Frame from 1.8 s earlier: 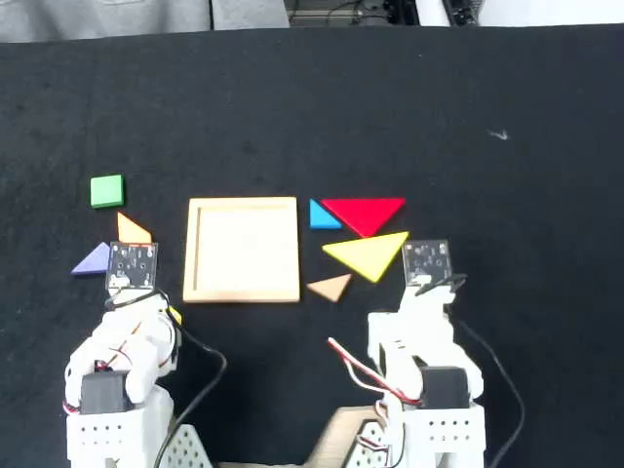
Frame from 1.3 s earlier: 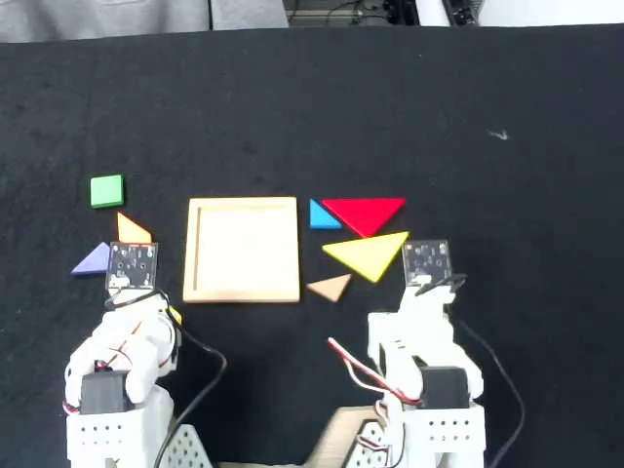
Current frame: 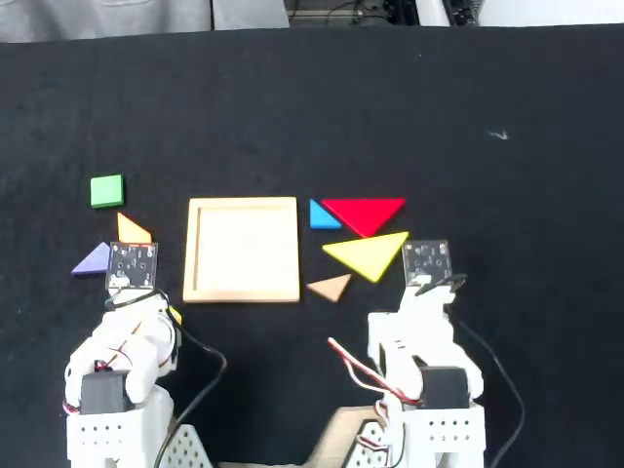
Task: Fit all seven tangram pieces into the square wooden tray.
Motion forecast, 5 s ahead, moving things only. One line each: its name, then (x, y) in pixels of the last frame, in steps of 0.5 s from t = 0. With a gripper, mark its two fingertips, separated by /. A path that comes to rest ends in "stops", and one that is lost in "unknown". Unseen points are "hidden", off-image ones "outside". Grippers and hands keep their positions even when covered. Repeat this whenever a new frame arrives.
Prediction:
left gripper: (160, 312)/(172, 310) (160, 312)/(172, 310) (160, 312)/(172, 310) (160, 312)/(172, 310) (164, 312)/(175, 310) (185, 311)/(197, 312) (163, 312)/(174, 311) (149, 313)/(161, 310) stops
right gripper: (413, 308)/(402, 308) (413, 308)/(402, 308) (410, 286)/(400, 292) (429, 281)/(418, 287) (425, 223)/(414, 231) (411, 209)/(402, 217) (412, 202)/(402, 211) (415, 207)/(405, 215) (416, 225)/(407, 233) (404, 235)/(396, 245) (386, 241)/(378, 257)

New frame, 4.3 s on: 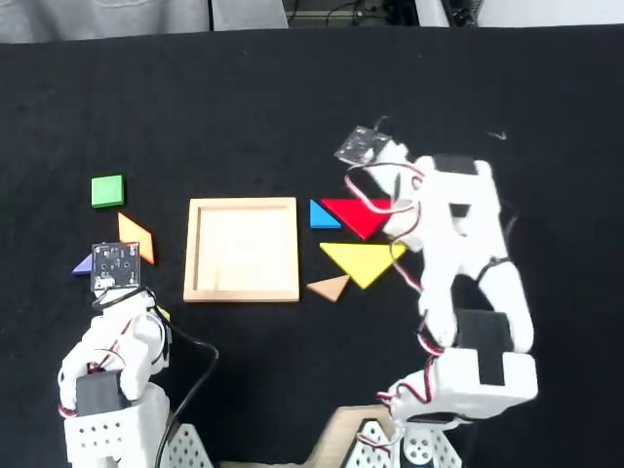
large yellow triangle: (363, 260) (363, 260) (363, 260) hidden (367, 258) (372, 256) (375, 254) (375, 254) hidden (369, 247) (369, 240)
right gripper: (411, 232)/(403, 240) (393, 239)/(385, 252) (377, 244)/(369, 264) (371, 242)/(362, 275) (369, 236)/(359, 275) (369, 234)/(360, 273) (374, 234)/(365, 270) (374, 235)/(366, 270) (373, 239)/(366, 270) (375, 230)/(368, 262) (378, 222)/(371, 254)

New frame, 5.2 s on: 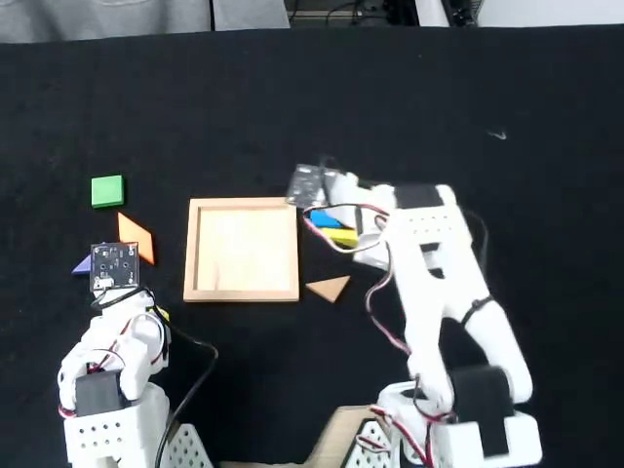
large yellow triangle: (364, 232) (279, 224) (249, 254) (240, 264) (238, 265) (241, 260) (242, 257) (242, 259) (241, 262) (242, 267) (243, 272)
left gripper: (149, 313)/(161, 310) (116, 321)/(127, 316) stops
right gripper: (373, 214)/(367, 247) (287, 207)/(281, 239) (255, 237)/(250, 268) (246, 245)/(240, 276) (243, 246)/(235, 279) (244, 232)/(234, 264) (255, 206)/(241, 230) (262, 202)/(246, 222) (263, 218)/(247, 235) (284, 218)/(268, 235) (319, 208)/(302, 225)

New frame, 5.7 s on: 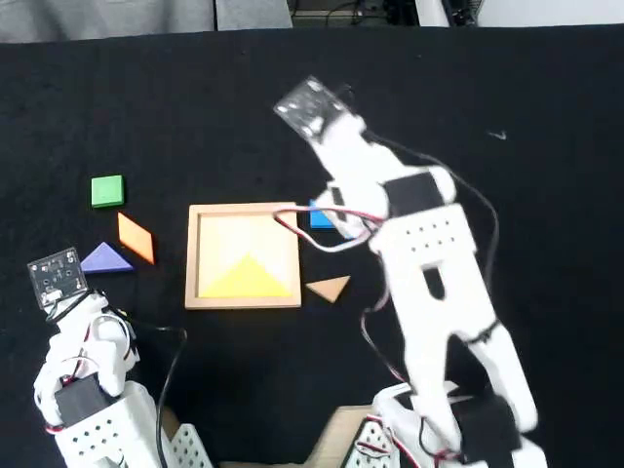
large red triangle: hidden (362, 212) (362, 212) (362, 212) (360, 219) (359, 228) (358, 234) hidden hidden hidden (366, 230)
left gripper: (112, 320)/(124, 314) (113, 320)/(150, 304) (113, 321)/(161, 300) stops
right gripper: (369, 193)/(349, 212) (382, 204)/(359, 218) (401, 201)/(376, 212) (424, 189)/(399, 197) (419, 199)/(397, 210) (406, 215)/(388, 229) (394, 222)/(377, 241) (368, 223)/(343, 249) (365, 226)/(339, 249) (366, 222)/(342, 244) (373, 219)/(351, 240)

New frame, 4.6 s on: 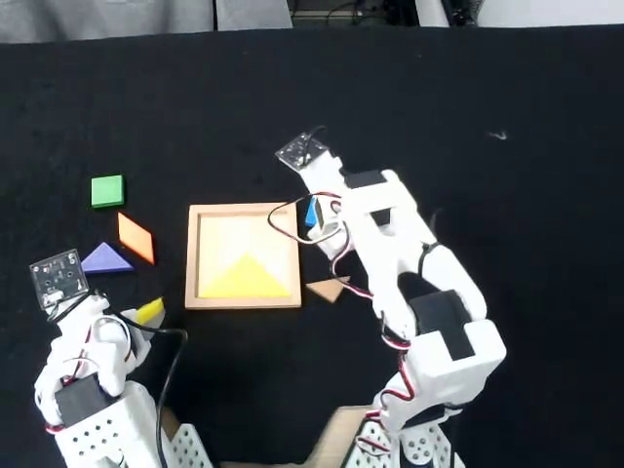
large red triangle: hidden (366, 230) (367, 227) (369, 224) (370, 220) (313, 213) (242, 224) (220, 238) (217, 249) (211, 252) (211, 255)
right gripper: (367, 221)/(343, 243) (375, 219)/(353, 240) (378, 215)/(357, 235) (380, 210)/(359, 230) (383, 205)/(361, 225) (331, 204)/(304, 213) (262, 222)/(231, 222) (238, 237)/(206, 236) (234, 248)/(202, 248) (227, 249)/(195, 249) (228, 246)/(193, 245)

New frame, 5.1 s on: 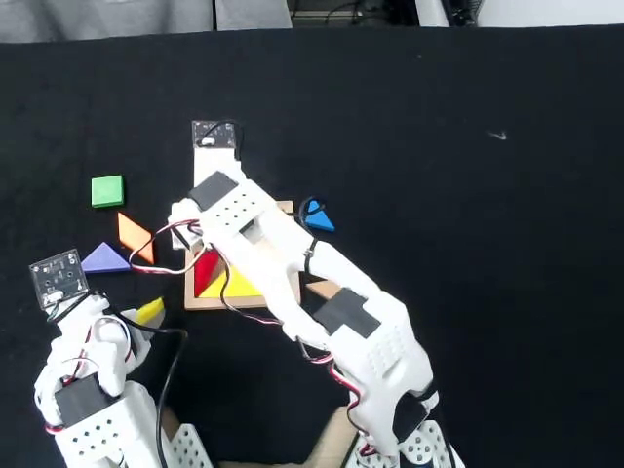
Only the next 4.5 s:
left gripper: (113, 321)/(161, 300) (113, 321)/(161, 300) (113, 321)/(161, 300) (113, 321)/(161, 300) (113, 321)/(161, 300) (113, 321)/(161, 300) (107, 316)/(155, 296) (98, 307)/(145, 288) (91, 296)/(142, 275) (97, 272)/(151, 265)
right gripper: (228, 246)/(193, 245) (241, 223)/(209, 227) (250, 233)/(225, 238) (241, 240)/(218, 246) (251, 248)/(229, 252) (249, 244)/(228, 249) (294, 196)/(271, 203) (369, 151)/(344, 159) (404, 207)/(379, 214) (391, 252)/(368, 258)

